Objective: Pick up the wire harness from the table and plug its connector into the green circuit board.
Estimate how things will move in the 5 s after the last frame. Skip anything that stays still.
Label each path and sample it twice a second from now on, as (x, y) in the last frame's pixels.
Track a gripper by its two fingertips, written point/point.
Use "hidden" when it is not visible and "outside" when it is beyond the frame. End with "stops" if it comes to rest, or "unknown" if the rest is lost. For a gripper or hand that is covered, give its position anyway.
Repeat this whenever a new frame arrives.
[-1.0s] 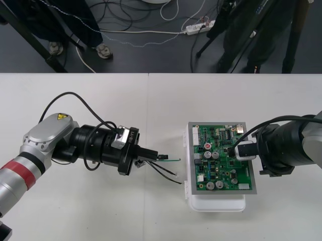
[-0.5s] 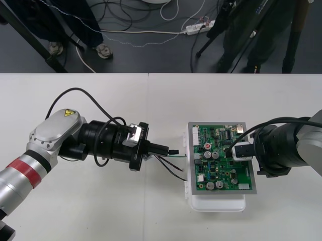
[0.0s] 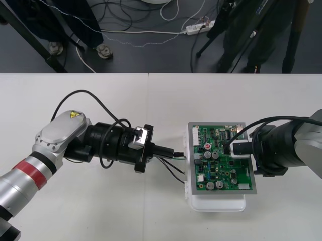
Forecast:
robot's left gripper: (170, 158)/(170, 157) (173, 165)/(173, 164) (178, 165)/(178, 164) (178, 164)/(178, 164) (179, 166)/(179, 166) (180, 165)/(180, 164) (181, 165)/(181, 164) (183, 166)/(183, 165) (184, 165)/(184, 165) (186, 165)/(186, 164) (185, 169)/(186, 160)

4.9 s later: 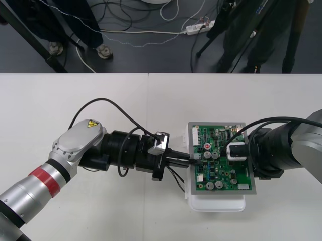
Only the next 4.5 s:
robot's left gripper: (185, 167)/(186, 162) (161, 161)/(163, 144) (113, 126)/(115, 107) (75, 92)/(78, 72) (63, 76)/(67, 51) (64, 63)/(66, 38) stops
robot's right gripper: (251, 170)/(247, 139) (251, 170)/(247, 139) (261, 173)/(254, 141) (268, 165)/(257, 128) (258, 145)/(247, 105) (269, 117)/(253, 75) (282, 109)/(261, 64) (283, 111)/(261, 64) (284, 115)/(261, 66) (284, 115)/(262, 66)

